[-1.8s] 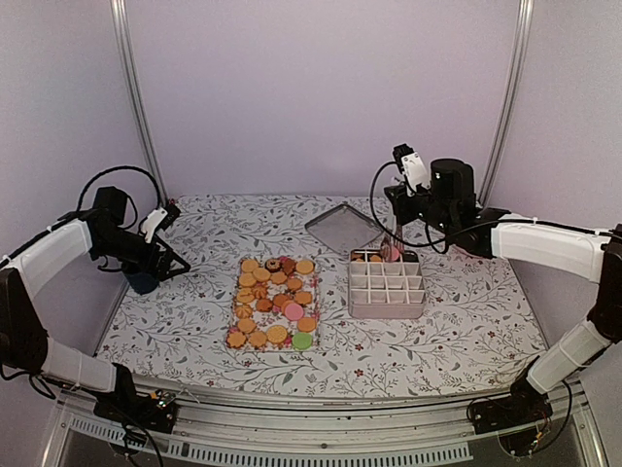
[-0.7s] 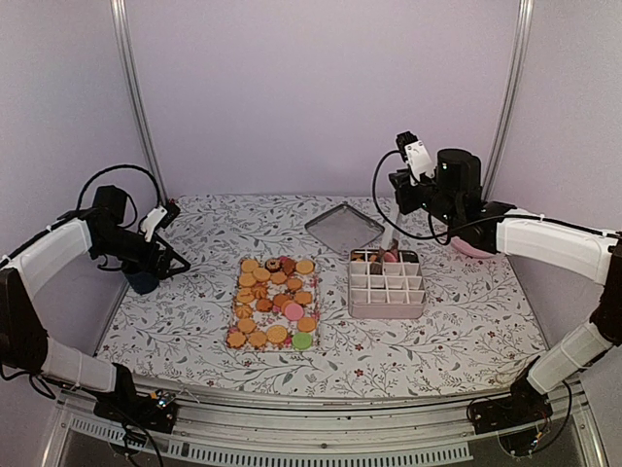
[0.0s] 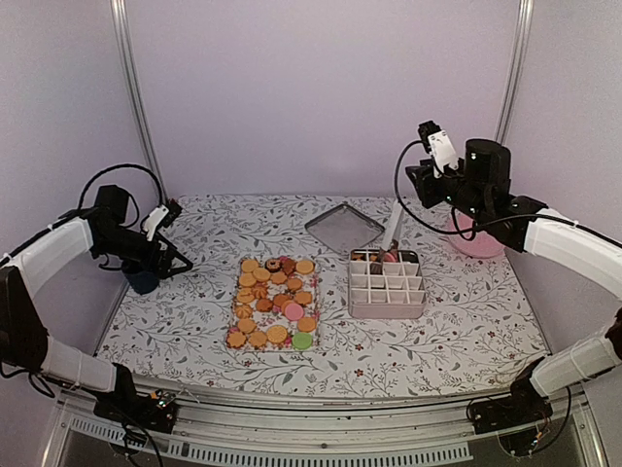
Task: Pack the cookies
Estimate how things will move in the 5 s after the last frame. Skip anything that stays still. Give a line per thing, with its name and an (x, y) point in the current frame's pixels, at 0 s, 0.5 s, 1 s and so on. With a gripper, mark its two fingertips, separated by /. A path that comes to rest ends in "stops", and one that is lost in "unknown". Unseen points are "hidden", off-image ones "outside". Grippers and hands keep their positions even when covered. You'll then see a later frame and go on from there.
white-handled metal tongs: (391, 235) (391, 235) (391, 235) (391, 235) (392, 233) (396, 224) (387, 216) (357, 222) (323, 234) (315, 230) (311, 232)
robot's left gripper: (177, 251)/(192, 266) (258, 233)/(270, 245) (324, 252)/(335, 259) (342, 277)/(353, 283) (344, 273)/(356, 282) (343, 272)/(356, 282) (336, 249)/(348, 258) (305, 247)/(303, 258) (290, 264)/(289, 275) (292, 277)/(292, 277) (284, 286)/(284, 286)
robot's right gripper: (407, 170)/(422, 164) (417, 232)/(430, 223) (397, 237)/(408, 228) (394, 225)/(397, 222) (397, 216)/(398, 216) (404, 203)/(405, 202) (403, 199)/(403, 198) (363, 201)/(364, 201) (333, 211)/(333, 211) (325, 206)/(326, 205) (333, 238)/(339, 221)

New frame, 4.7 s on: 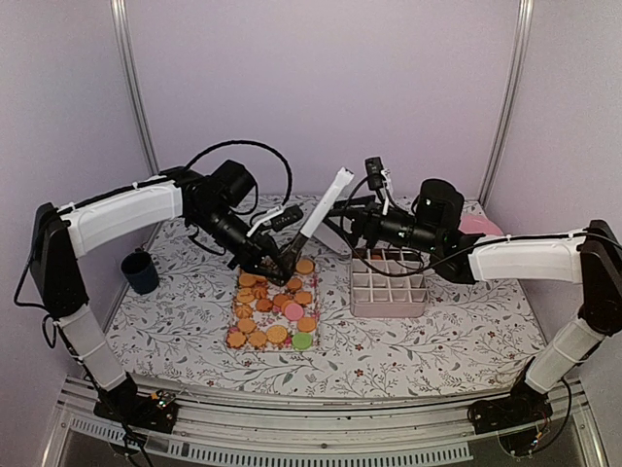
white-handled metal tongs: (312, 228) (311, 236) (310, 244) (308, 252) (298, 250) (284, 246) (279, 259) (280, 260) (315, 234) (386, 211) (415, 212)
orange swirl cookie: (259, 291) (259, 291) (259, 291) (259, 291) (259, 291) (259, 291) (259, 290) (261, 286) (295, 261) (355, 255) (376, 270)
robot's left gripper: (290, 278)/(290, 278) (284, 291)/(284, 291) (282, 297)/(282, 297) (280, 296)/(280, 296) (242, 254)/(245, 267) (188, 253)/(200, 262) (186, 255)/(198, 264) stops
robot's right gripper: (321, 217)/(334, 207) (332, 238)/(331, 219) (316, 236)/(314, 224) (314, 237)/(313, 232) (313, 242)/(316, 237) (271, 232)/(278, 225) (260, 256)/(268, 247) (260, 256)/(267, 248) (288, 221)/(296, 214) (391, 208)/(400, 204) (417, 199)/(424, 197)

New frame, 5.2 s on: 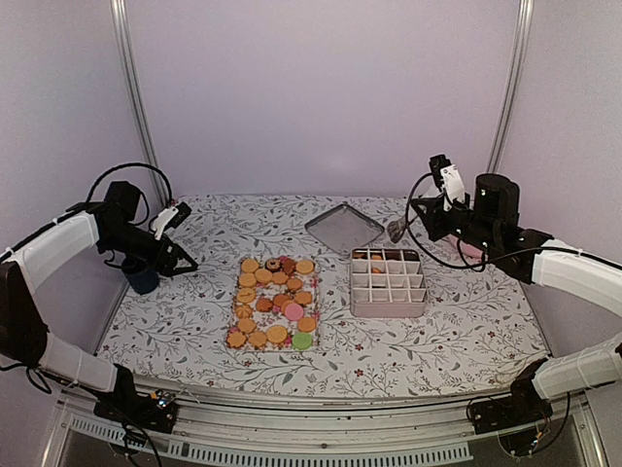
white-handled metal tongs: (416, 214) (365, 231) (314, 248) (312, 244) (336, 230) (359, 216) (411, 222) (421, 227) (424, 219) (426, 210) (428, 200)
golden round cookie: (294, 284) (294, 284) (294, 284) (301, 278) (324, 260) (346, 241) (397, 247) (409, 252) (410, 254) stops
robot's right gripper: (412, 202)/(419, 199) (312, 224)/(318, 219) (279, 251)/(287, 243) (287, 243)/(298, 234) (289, 247)/(297, 240) (339, 205)/(348, 199) (412, 211)/(421, 207) (414, 211)/(425, 207) (413, 210)/(427, 205) (419, 194)/(427, 191) (419, 165)/(428, 163)

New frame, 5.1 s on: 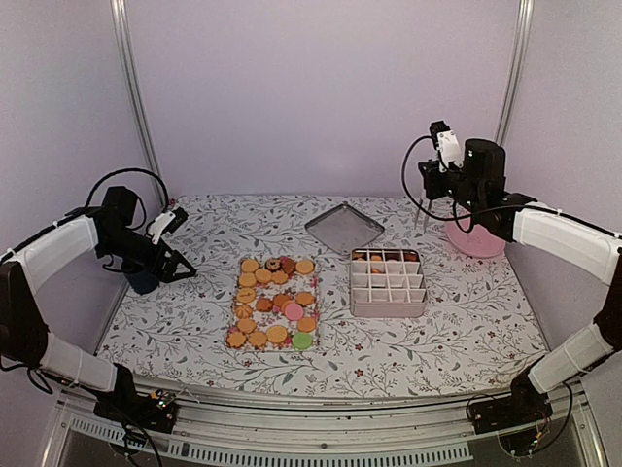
white-handled metal tongs: (429, 198) (422, 212) (408, 236) (390, 243) (400, 256) (410, 268) (420, 280) (395, 242) (315, 234) (282, 272) (275, 285)
pink divided cookie tin: (388, 283) (384, 286) (369, 301) (361, 317) (361, 319) (360, 321) (360, 324) (353, 317) stops
pink round cookie: (392, 261) (390, 264) (384, 279) (382, 296) (380, 297) (379, 298) (377, 300) (364, 291) (360, 288) hidden hidden
orange swirl cookie: (376, 270) (374, 273) (362, 286) (356, 301) (355, 304) (354, 307) (353, 309) (343, 304) stops
golden round cookie: (411, 258) (410, 261) (404, 280) (401, 299) (400, 300) (398, 301) (397, 302) (383, 289) (379, 285) hidden hidden
robot's right gripper: (421, 165)/(430, 163) (410, 182)/(418, 179) (394, 213)/(403, 211) (371, 217)/(379, 214) (351, 207)/(358, 203) (408, 208)/(417, 205) (408, 254)/(416, 251) (392, 220)/(401, 217) (294, 206)/(303, 200) (247, 265)/(254, 257) (246, 271)/(255, 260)

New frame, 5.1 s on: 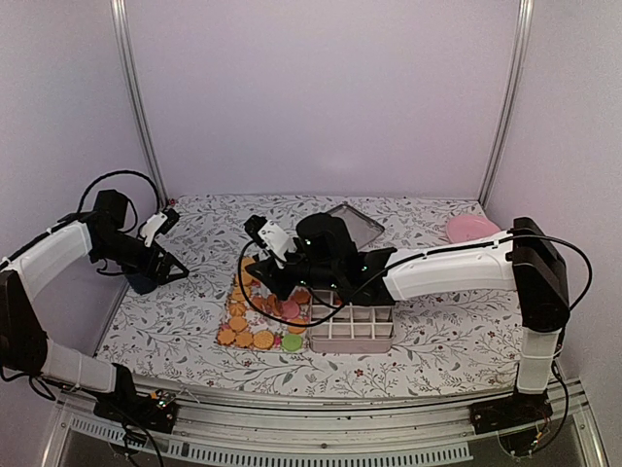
white-handled metal tongs: (276, 285) (282, 287) (288, 289) (294, 282) (297, 280) (287, 268) (285, 265) (292, 276) (296, 283) stops
robot's right gripper: (247, 270)/(254, 261) (253, 262)/(261, 253) (266, 274)/(276, 263) (272, 270)/(282, 259) (275, 267)/(285, 257) (259, 244)/(269, 233) (269, 268)/(278, 258) (273, 271)/(283, 261) stops

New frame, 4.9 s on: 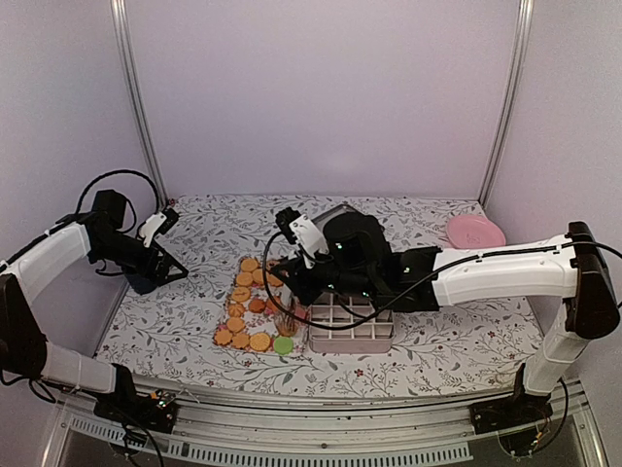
white-handled metal tongs: (295, 289) (290, 283) (284, 276) (275, 267) (277, 267) (281, 259) (291, 236) (287, 243) (284, 252) stops
robot's right gripper: (272, 271)/(280, 264) (270, 280)/(282, 270) (264, 263)/(274, 256) (258, 250)/(269, 242) (259, 251)/(266, 244) (260, 244)/(267, 238) (276, 218)/(285, 212) (270, 227)/(281, 220) (267, 235)/(278, 227) (263, 241)/(270, 235) (269, 237)/(276, 231)

